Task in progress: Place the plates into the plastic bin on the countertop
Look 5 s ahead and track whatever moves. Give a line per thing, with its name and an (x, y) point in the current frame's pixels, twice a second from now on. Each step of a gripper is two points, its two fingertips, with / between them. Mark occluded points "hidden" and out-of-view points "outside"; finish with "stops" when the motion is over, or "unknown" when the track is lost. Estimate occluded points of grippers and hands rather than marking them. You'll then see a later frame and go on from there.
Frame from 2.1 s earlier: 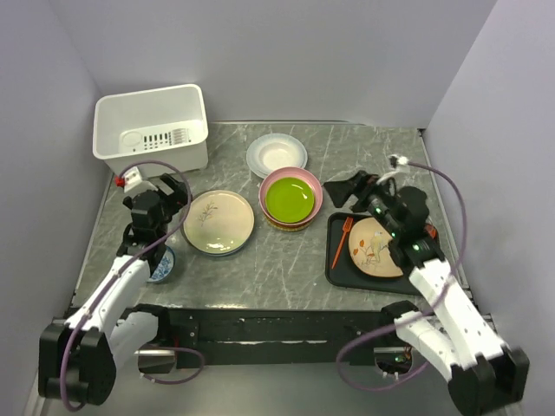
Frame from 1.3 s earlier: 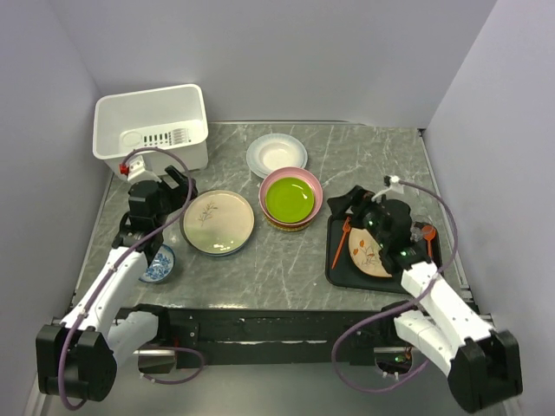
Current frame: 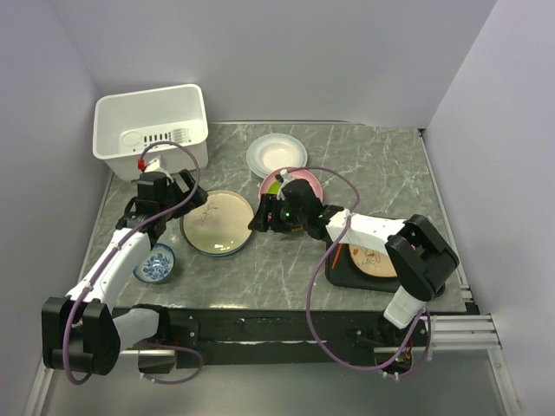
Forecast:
cream and green plate with sprig: (219, 222) (219, 222) (218, 222) (217, 223) (219, 227) (228, 230) (233, 232) (232, 232) (232, 232) (234, 231) (237, 231)
robot's left gripper: (182, 206)/(206, 193) (185, 206)/(209, 194) (184, 206)/(208, 194) (184, 206)/(208, 194) (184, 206)/(208, 194) (191, 217)/(213, 205) (193, 228)/(215, 215) (199, 234)/(220, 221) (204, 235)/(223, 222) (205, 232)/(221, 222) (213, 226)/(214, 225)
robot's right gripper: (249, 227)/(264, 227) (248, 230)/(260, 231) (247, 230)/(255, 231) (249, 229)/(251, 230) (253, 226)/(254, 226) (264, 227)/(265, 227) (269, 230)/(269, 230) (266, 228)/(267, 229) (265, 229)/(266, 229) (267, 231)/(268, 232) (270, 233)/(271, 234)

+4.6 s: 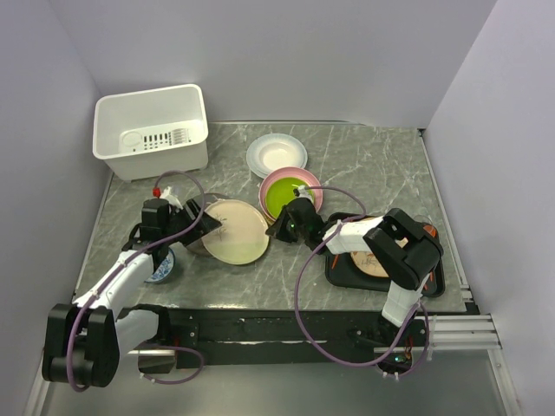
cream and green plate with sprig: (235, 231) (238, 230) (239, 231) (237, 233) (235, 229) (228, 206) (217, 169) (212, 157) (207, 138) (199, 121) (187, 111)
robot's left gripper: (206, 231)/(220, 223) (213, 226)/(214, 225) (212, 225)/(213, 225) (210, 227)/(211, 227) (208, 225)/(209, 224) (203, 201)/(204, 200) (189, 165)/(190, 164) (183, 155)/(184, 154) (180, 139)/(181, 138) (179, 118)/(179, 116) (170, 108)/(171, 106)
robot's right gripper: (267, 232)/(268, 232) (270, 233)/(271, 234) (261, 229)/(271, 232) (254, 224)/(271, 228) (258, 222)/(275, 225) (263, 220)/(281, 221) (268, 222)/(287, 221) (277, 222)/(297, 221) (278, 225)/(299, 223) stops

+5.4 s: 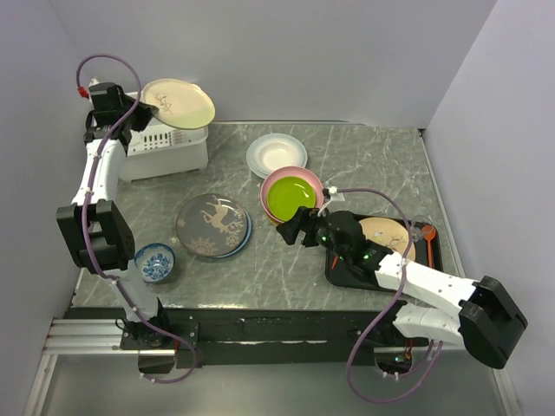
cream and green plate with sprig: (178, 104) (165, 111) (162, 116) (167, 127) (167, 126) (168, 133) (168, 134) (169, 135) stops
robot's left gripper: (154, 109)/(155, 108) (140, 117)/(140, 115) (140, 122)/(141, 120) (146, 131)/(147, 130) (148, 129)/(148, 128) (151, 137)/(151, 135) (151, 139)/(153, 135) (146, 144)/(153, 130) (135, 142)/(148, 119) (136, 130)/(150, 106) (174, 106)/(193, 86)

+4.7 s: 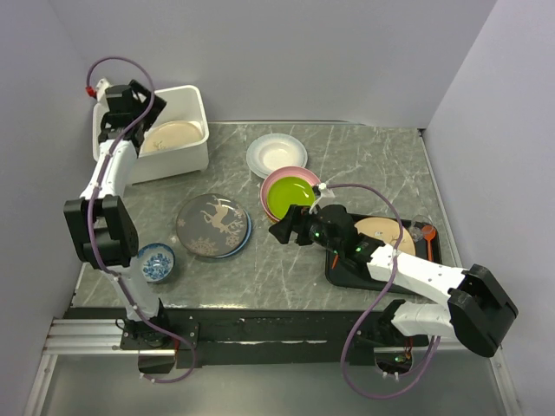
robot's left gripper: (146, 122)/(162, 100) (191, 110)/(211, 93) (205, 156)/(227, 142) (195, 170)/(219, 157) (175, 206)/(197, 188) (169, 217)/(189, 197) (168, 228)/(188, 208) (168, 230)/(188, 210) (167, 230)/(187, 210) (168, 235)/(188, 215) (174, 231)/(191, 216)
robot's right gripper: (270, 228)/(292, 227) (269, 228)/(290, 227) (271, 229)/(292, 229) (262, 231)/(282, 232) (240, 221)/(258, 221) (236, 224)/(253, 225) (234, 228)/(249, 229) (232, 227)/(248, 227) (230, 224)/(248, 224) (230, 224)/(248, 224) (226, 226)/(243, 226)

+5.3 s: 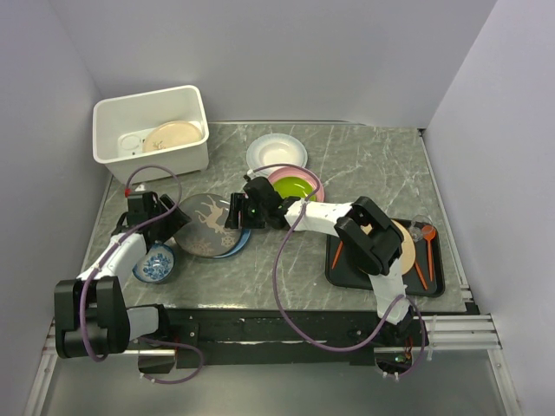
grey reindeer plate: (207, 225) (209, 222) (211, 217) (209, 220) (208, 222) (208, 223) (209, 219) (213, 209) (221, 201) (224, 188) (216, 162)
robot's left gripper: (176, 231)/(190, 218) (179, 230)/(189, 222) (185, 217)/(185, 217) (183, 220)/(183, 220) (182, 222)/(182, 222) (181, 223)/(181, 223) (180, 220)/(180, 220) (184, 209)/(184, 209) (192, 199)/(192, 199) (196, 193)/(196, 193) (186, 163)/(187, 163)
robot's right gripper: (225, 226)/(243, 226) (225, 225)/(242, 224) (228, 223)/(245, 223) (226, 225)/(243, 225) (222, 227)/(239, 226) (220, 231)/(238, 230) (226, 224)/(245, 222) (244, 222)/(264, 220) (268, 227)/(288, 227) (277, 228)/(298, 229) (257, 219)/(279, 218)

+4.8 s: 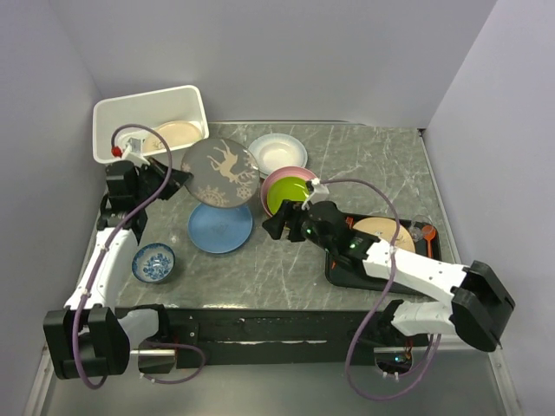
grey reindeer plate: (220, 172) (205, 142) (189, 124) (176, 118) (166, 118) (162, 123) (161, 124) (161, 123) (162, 126) (165, 132) (168, 139)
robot's left gripper: (190, 174)/(190, 174) (176, 147)/(176, 147) (160, 127)/(161, 127) (151, 125)/(151, 124) (140, 127)/(140, 127) (137, 130)/(137, 130) (137, 132)/(137, 132) (138, 131)/(138, 131) (139, 129)/(139, 129) (142, 138)/(143, 137) (138, 141)/(142, 132)
robot's right gripper: (264, 223)/(286, 223) (251, 214)/(272, 212) (253, 218)/(274, 216) (260, 221)/(281, 219) (259, 225)/(280, 222) (256, 225)/(277, 222) stops

